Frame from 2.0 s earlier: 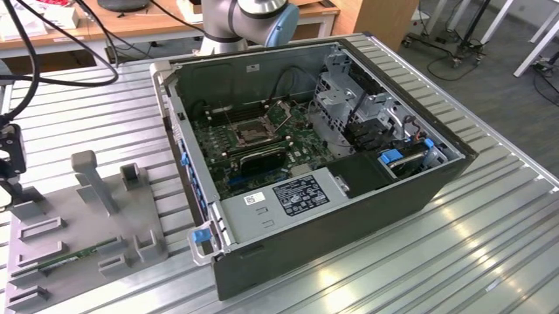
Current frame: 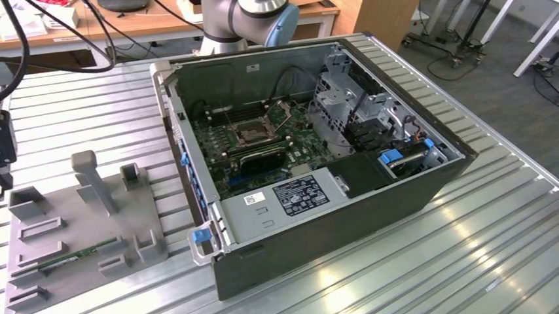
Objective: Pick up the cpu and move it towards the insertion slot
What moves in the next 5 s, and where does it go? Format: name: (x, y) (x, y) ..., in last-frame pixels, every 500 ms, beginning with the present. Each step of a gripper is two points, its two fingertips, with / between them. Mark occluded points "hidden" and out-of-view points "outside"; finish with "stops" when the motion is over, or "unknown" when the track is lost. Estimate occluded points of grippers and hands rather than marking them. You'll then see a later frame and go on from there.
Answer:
gripper: (70, 227)/(31, 240) (69, 226)/(30, 239) (69, 226)/(29, 239) (68, 225)/(28, 238) (67, 224)/(27, 237) (66, 223)/(26, 235) (65, 222)/(25, 234) (65, 221)/(24, 233) stops

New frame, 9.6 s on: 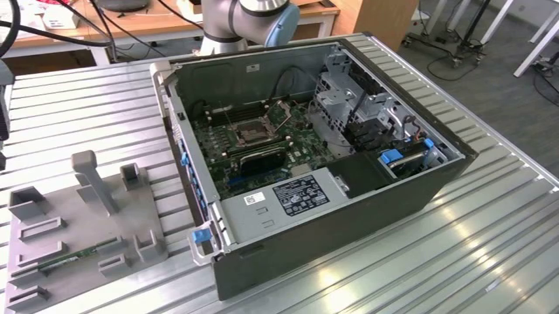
gripper: (68, 212)/(26, 225) (72, 211)/(31, 223) (76, 210)/(36, 222) (81, 208)/(41, 221) (86, 207)/(46, 219) (90, 206)/(51, 218) stops

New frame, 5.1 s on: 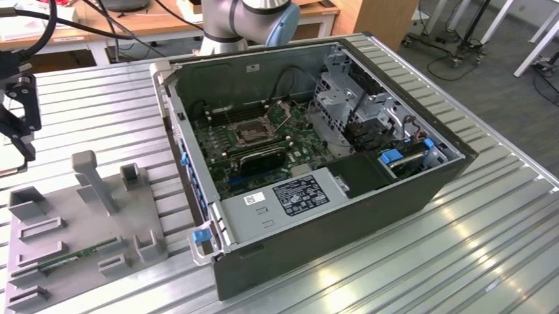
square silver CPU: (7, 160) (13, 159) (19, 158) (25, 157) (31, 156) (38, 154) (45, 152) (54, 150) (61, 149) (69, 147) (76, 146)
gripper: (94, 203)/(55, 215) (99, 201)/(60, 213) (105, 200)/(66, 211) (111, 198)/(73, 209) (117, 196)/(80, 208) (122, 195)/(86, 206) (128, 193)/(92, 204) (134, 192)/(98, 202) (139, 190)/(104, 201) (145, 188)/(111, 199) (151, 187)/(117, 197)

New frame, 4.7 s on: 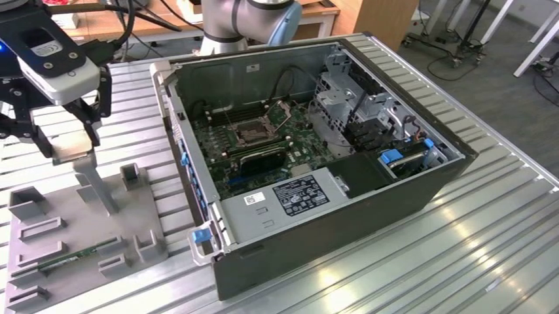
square silver CPU: (72, 147) (79, 145) (86, 143) (93, 142) (100, 140) (108, 138) (117, 136) (124, 135) (131, 133) (137, 132) (144, 130)
gripper: (148, 188)/(113, 198) (154, 186)/(120, 196) (159, 184)/(126, 194) (165, 183)/(132, 193) (171, 181)/(139, 191) (177, 179)/(145, 189) (183, 177)/(152, 187) (190, 176)/(159, 185) (196, 174)/(166, 183) (202, 172)/(172, 181) (207, 171)/(178, 180)

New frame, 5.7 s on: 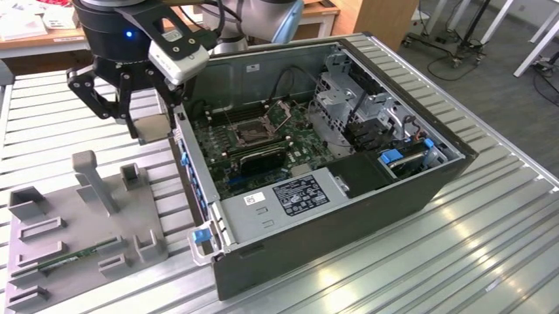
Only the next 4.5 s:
square silver CPU: (153, 128) (158, 127) (162, 126) (162, 126) (163, 126) (167, 125) (172, 123) (179, 122) (184, 120) (188, 120)
gripper: (214, 169)/(186, 178) (219, 168)/(191, 176) (221, 167)/(193, 176) (221, 167)/(193, 176) (221, 167)/(193, 175) (225, 166)/(197, 174) (230, 164)/(202, 173) (235, 163)/(208, 171) (240, 161)/(213, 170) (245, 160)/(219, 168)

